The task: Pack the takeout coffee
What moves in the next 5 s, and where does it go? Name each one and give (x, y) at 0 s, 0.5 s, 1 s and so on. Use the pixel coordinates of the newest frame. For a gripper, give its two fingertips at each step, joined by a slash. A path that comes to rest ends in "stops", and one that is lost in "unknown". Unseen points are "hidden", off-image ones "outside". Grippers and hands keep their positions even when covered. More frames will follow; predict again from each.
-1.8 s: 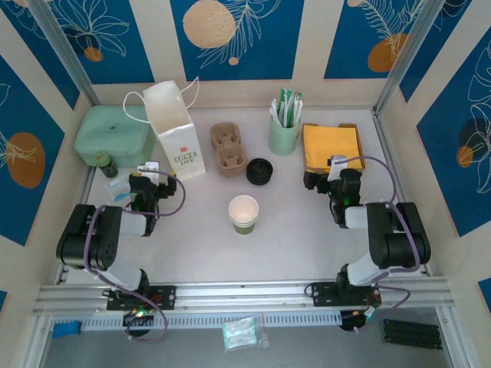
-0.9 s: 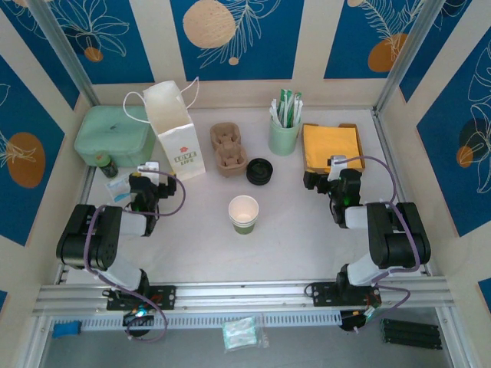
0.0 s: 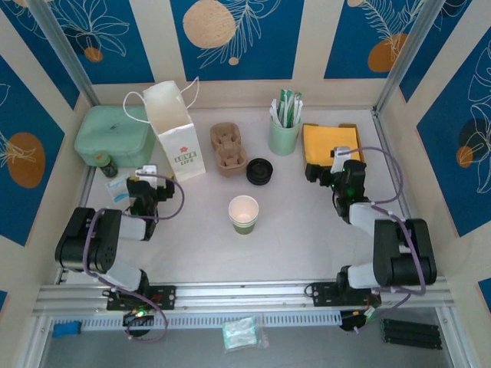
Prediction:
green paper cup: (243, 213) (243, 213) (243, 213) (243, 213) (242, 212) (236, 208) (225, 198) (214, 188) (209, 185) (211, 189) (211, 189)
stack of green paper cups: (243, 216) (243, 216) (243, 216) (243, 216) (242, 216) (237, 212) (226, 202) (216, 192) (210, 188) (213, 192) (212, 193)
robot's left gripper: (139, 177)/(166, 176) (119, 168)/(148, 161) (131, 184)/(158, 175) (172, 193)/(200, 193) (174, 192)/(202, 194) (173, 191)/(201, 192) (172, 190)/(200, 191) (170, 190)/(198, 190) (169, 187)/(197, 187) (169, 191)/(198, 190) (171, 193)/(199, 191)
robot's right gripper: (312, 164)/(337, 163) (323, 150)/(342, 159) (269, 180)/(284, 180) (254, 206)/(263, 204) (257, 204)/(259, 204) (253, 202)/(254, 202) (231, 186)/(231, 186) (223, 176)/(223, 176) (223, 174)/(224, 174) (225, 181)/(225, 181) (223, 179)/(223, 179)

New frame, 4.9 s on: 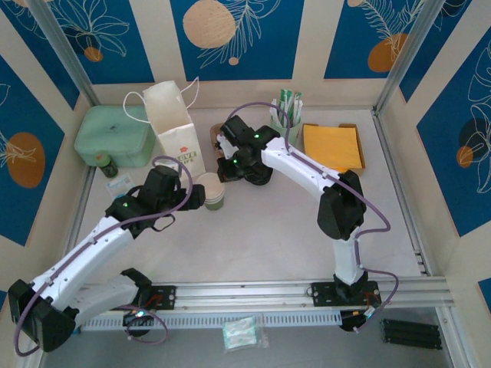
robot's left gripper: (171, 192)/(199, 191) (166, 198)/(194, 195) (166, 202)/(193, 197) (166, 205)/(193, 200) (172, 191)/(199, 185) (183, 193)/(202, 190) (194, 189)/(205, 187) (200, 189)/(202, 189) (199, 185)/(200, 185) stops
robot's right gripper: (223, 180)/(224, 180) (224, 177)/(224, 177) (224, 179)/(225, 179) (223, 177)/(223, 177) (222, 181)/(225, 181) (229, 180)/(235, 180) (244, 185)/(250, 185) (243, 189)/(251, 190) (235, 187)/(243, 188) (229, 188)/(237, 190) (227, 192)/(235, 194)

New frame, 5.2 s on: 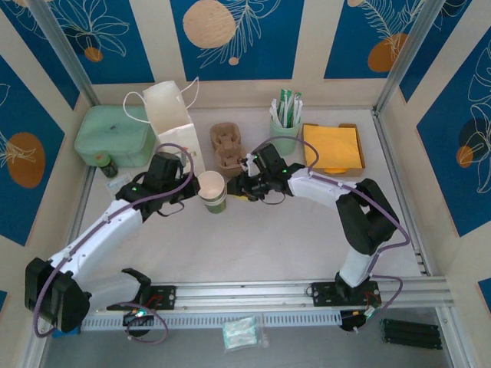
green paper cup: (211, 189) (209, 179) (206, 166) (232, 174) (254, 194) (262, 203) (263, 208) stops
robot's left gripper: (196, 184)/(196, 184) (192, 174)/(193, 174) (189, 163)/(189, 163) (214, 165)/(215, 165) (242, 189)/(242, 189) (249, 196)/(249, 196) (250, 201)/(251, 201) (247, 201)/(256, 202) (238, 187)/(257, 190) (213, 170)/(239, 168) (212, 170)/(238, 168)
robot's right gripper: (227, 193)/(235, 196) (228, 195)/(236, 198) (231, 191)/(239, 194) (251, 174)/(264, 178) (285, 180)/(305, 191) (305, 181)/(323, 197) (298, 180)/(316, 192) (290, 180)/(307, 188) (284, 176)/(295, 180) (275, 171)/(284, 173) (271, 170)/(280, 171)

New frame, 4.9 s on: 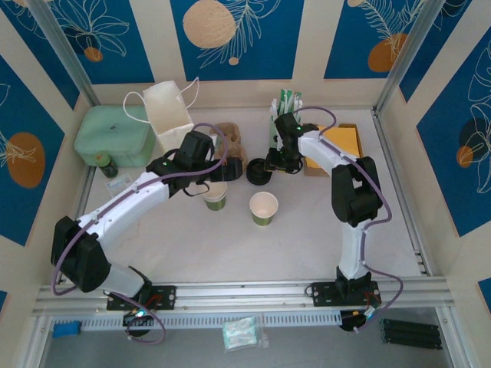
black plastic lid: (259, 170) (260, 168) (262, 163) (265, 156) (268, 148) (263, 146) stops
robot's left gripper: (212, 170)/(238, 168) (212, 171)/(237, 169) (212, 173)/(237, 171) (215, 173)/(239, 170) (226, 170)/(243, 158) (245, 154)/(250, 138) (254, 153)/(257, 137) (256, 151)/(259, 136) stops
robot's right gripper: (271, 170)/(280, 171) (272, 169)/(276, 169) (274, 168)/(274, 168) (277, 159)/(277, 159) (278, 153)/(278, 153) (268, 151)/(268, 151) (265, 148)/(265, 148) (264, 149)/(264, 149) stops

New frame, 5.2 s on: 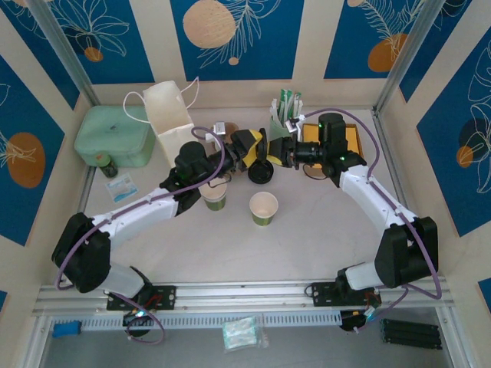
black plastic lid: (262, 145) (262, 154) (264, 171) (266, 194) (264, 203) stops
robot's left gripper: (259, 149)/(261, 136) (253, 155)/(263, 146) (250, 175)/(270, 180) (254, 186)/(273, 196) (254, 194)/(273, 206) (256, 195)/(274, 207) (256, 195)/(275, 208) (255, 194)/(278, 210) (257, 192)/(281, 208) (242, 183)/(270, 193) (229, 196)/(255, 200)
robot's right gripper: (262, 150)/(264, 153) (282, 156)/(288, 163) (289, 187)/(298, 193) (286, 201)/(297, 206) (291, 205)/(303, 210) (292, 205)/(304, 210) (293, 204)/(305, 210) (293, 204)/(305, 210) (294, 203)/(306, 209) (290, 197)/(303, 202) (272, 199)/(286, 200)

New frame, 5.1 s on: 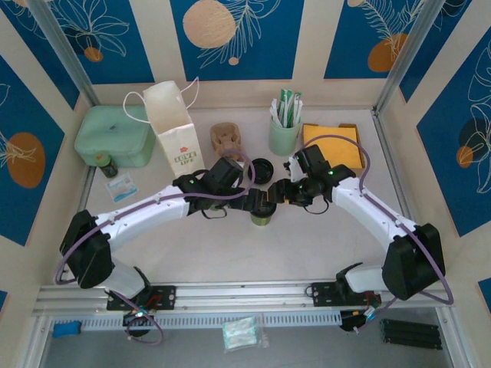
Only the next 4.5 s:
robot's left gripper: (230, 195)/(256, 199) (230, 197)/(256, 201) (229, 195)/(255, 200) (234, 189)/(261, 195) (229, 193)/(257, 199) (229, 197)/(256, 202) (229, 199)/(257, 203) (235, 204)/(262, 209) (237, 200)/(264, 205) (235, 194)/(262, 199)
robot's right gripper: (271, 198)/(286, 200) (271, 197)/(286, 199) (271, 197)/(285, 198) (271, 197)/(286, 198) (272, 197)/(286, 198) (272, 197)/(286, 199) (272, 197)/(286, 199) (274, 194)/(288, 196) (280, 195)/(295, 197) (279, 213)/(293, 216)

